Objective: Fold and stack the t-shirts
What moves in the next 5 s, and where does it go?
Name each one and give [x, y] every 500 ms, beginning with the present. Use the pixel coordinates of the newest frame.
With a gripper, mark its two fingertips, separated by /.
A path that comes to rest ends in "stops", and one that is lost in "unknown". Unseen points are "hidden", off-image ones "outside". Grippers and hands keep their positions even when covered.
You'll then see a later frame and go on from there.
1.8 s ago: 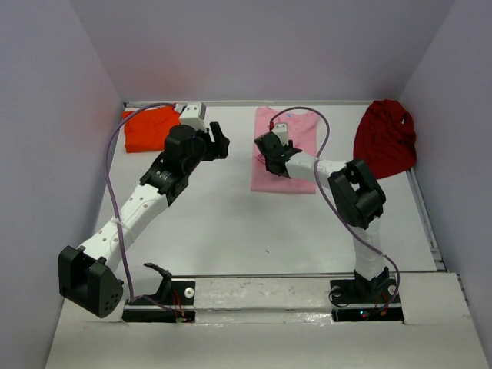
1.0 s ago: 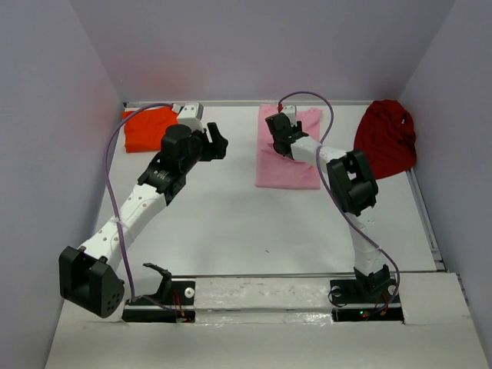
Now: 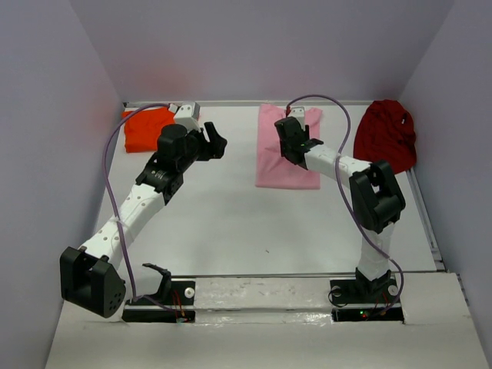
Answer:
robot's left gripper: [208, 140]/[226, 140] [209, 140]/[227, 140] [210, 141]/[228, 141] [210, 142]/[228, 142] [210, 142]/[228, 142] [210, 141]/[228, 142] [210, 141]/[228, 142] [208, 142]/[227, 142] [227, 184]/[241, 181] [236, 196]/[255, 193] [244, 191]/[263, 188]
robot's right gripper: [290, 147]/[302, 146] [279, 153]/[291, 151] [275, 141]/[288, 139] [283, 126]/[297, 124] [282, 146]/[296, 145] [276, 149]/[289, 148] [278, 149]/[290, 148] [283, 142]/[297, 141] [302, 164]/[315, 165] [302, 187]/[322, 191] [304, 188]/[325, 193]

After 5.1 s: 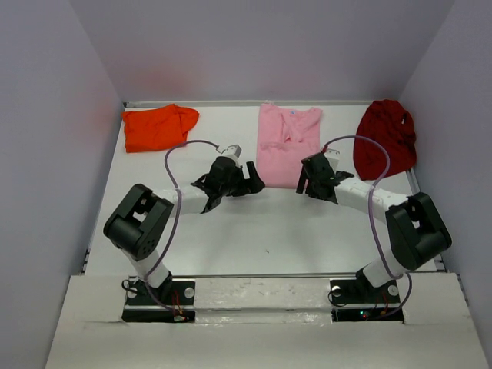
pink t-shirt: [288, 147] [288, 147] [288, 147] [290, 148] [292, 149] [294, 150] [294, 151] [294, 151] [294, 151] [293, 151] [291, 157]
robot's left gripper: [245, 187]/[264, 184] [243, 186]/[263, 184] [248, 182]/[267, 180] [250, 181]/[269, 179] [251, 181]/[269, 180] [257, 181]/[275, 179] [263, 185]/[280, 182] [268, 191]/[285, 189] [269, 193]/[278, 191] [273, 192]/[273, 192] [262, 201]/[262, 201]
robot's right gripper: [304, 188]/[324, 194] [307, 184]/[327, 191] [309, 186]/[329, 192] [317, 187]/[336, 194] [321, 175]/[339, 183] [332, 177]/[349, 186] [326, 179]/[343, 187] [320, 177]/[336, 185] [321, 179]/[328, 183] [323, 181]/[323, 181] [318, 191]/[318, 191]

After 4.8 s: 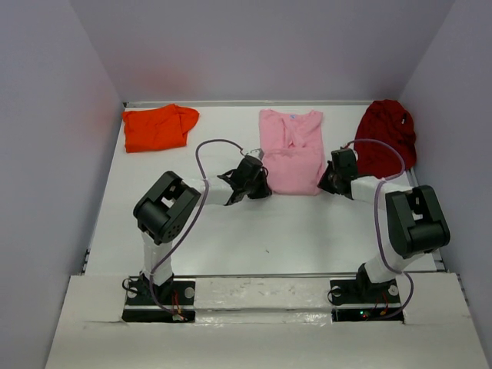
pink t-shirt: [292, 153] [290, 162] [288, 172] [287, 167] [286, 159] [283, 146] [282, 134] [289, 151] [296, 168] [299, 174] [302, 170]
robot's left gripper: [271, 193]/[271, 193] [257, 207]/[257, 207] [255, 210]/[255, 210] [261, 182]/[261, 182] [253, 164]/[253, 164] [253, 150]/[253, 150] [249, 134]/[249, 134] [250, 149]/[250, 149] [262, 172]/[262, 172] [264, 163]/[264, 163] [270, 147]/[270, 147]
robot's right gripper: [318, 185]/[318, 185] [319, 193]/[319, 193] [323, 200]/[323, 200] [324, 181]/[324, 181] [318, 154]/[318, 154] [312, 135]/[312, 135] [310, 111]/[310, 111] [317, 134]/[317, 134] [332, 152]/[332, 152] [326, 153]/[326, 153] [336, 152]/[336, 152]

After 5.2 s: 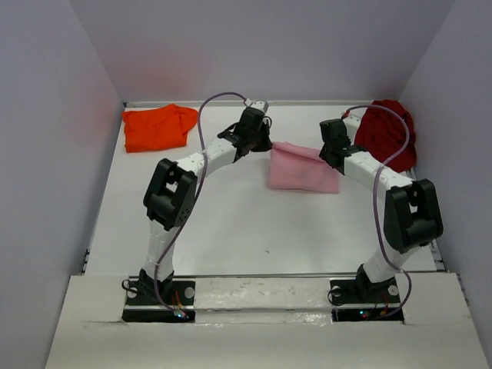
pink t-shirt: [303, 168] [303, 168] [303, 168] [303, 168] [306, 165] [309, 162] [313, 162] [318, 165] stops
robot's left gripper: [271, 145]/[271, 145] [259, 146]/[271, 146] [257, 154]/[270, 154] [252, 147]/[265, 149] [249, 150]/[262, 151] stops
robot's right gripper: [332, 153]/[332, 153] [315, 136]/[337, 144] [309, 140]/[330, 145] [310, 140]/[328, 145] [320, 142]/[320, 142] [327, 137]/[327, 137] [339, 141]/[339, 141] [349, 146]/[349, 146] [341, 150]/[360, 158] [328, 157]/[346, 163] [323, 153]/[341, 160]

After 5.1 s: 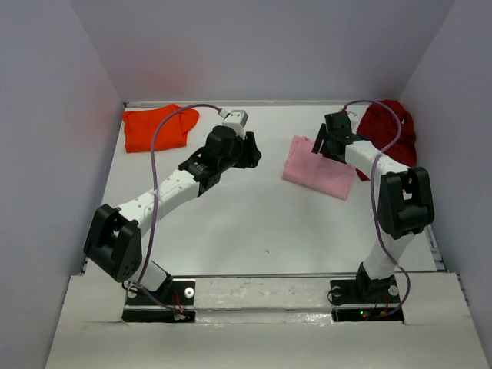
pink t-shirt: [319, 168] [319, 168] [306, 166] [282, 177] [286, 183] stops
robot's left gripper: [248, 153]/[261, 154] [211, 128]/[237, 128] [194, 132]/[220, 130] [191, 132]/[217, 129] [192, 132]/[218, 130] [208, 141]/[232, 140] [218, 147]/[240, 147] [219, 148]/[241, 148] [219, 148]/[241, 148] [219, 187]/[238, 182] [225, 197]/[240, 188]
robot's right gripper: [319, 150]/[337, 156] [297, 153]/[314, 158] [276, 163]/[292, 166] [252, 183]/[268, 182] [257, 184]/[274, 182] [264, 198]/[281, 185] [278, 226]/[292, 211] [272, 217]/[283, 204] [281, 204]/[281, 204] [278, 200]/[278, 200] [277, 197]/[277, 197]

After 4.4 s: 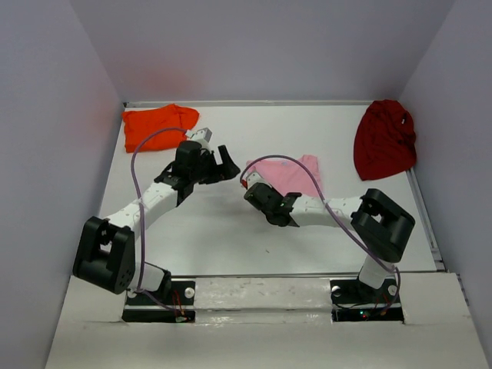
pink t-shirt: [285, 181] [285, 181] [285, 181] [285, 181] [285, 181] [285, 181] [272, 166] [260, 150] [240, 138] [216, 131] [195, 121]
robot's left gripper: [219, 174]/[239, 170] [223, 195]/[239, 187] [236, 200]/[248, 189] [245, 190]/[255, 179] [255, 184]/[264, 172] [263, 183]/[270, 174] [269, 179]/[269, 179] [255, 155]/[255, 155] [223, 118]/[223, 118] [203, 120]/[203, 120] [177, 101]/[177, 101]
robot's right gripper: [278, 201]/[278, 201] [278, 197]/[278, 197] [277, 196]/[277, 196] [277, 196]/[277, 196] [277, 197]/[277, 197] [277, 197]/[277, 197] [271, 202]/[288, 188] [271, 203]/[293, 192] [267, 220]/[288, 208] [262, 224]/[282, 212] [257, 232]/[276, 219]

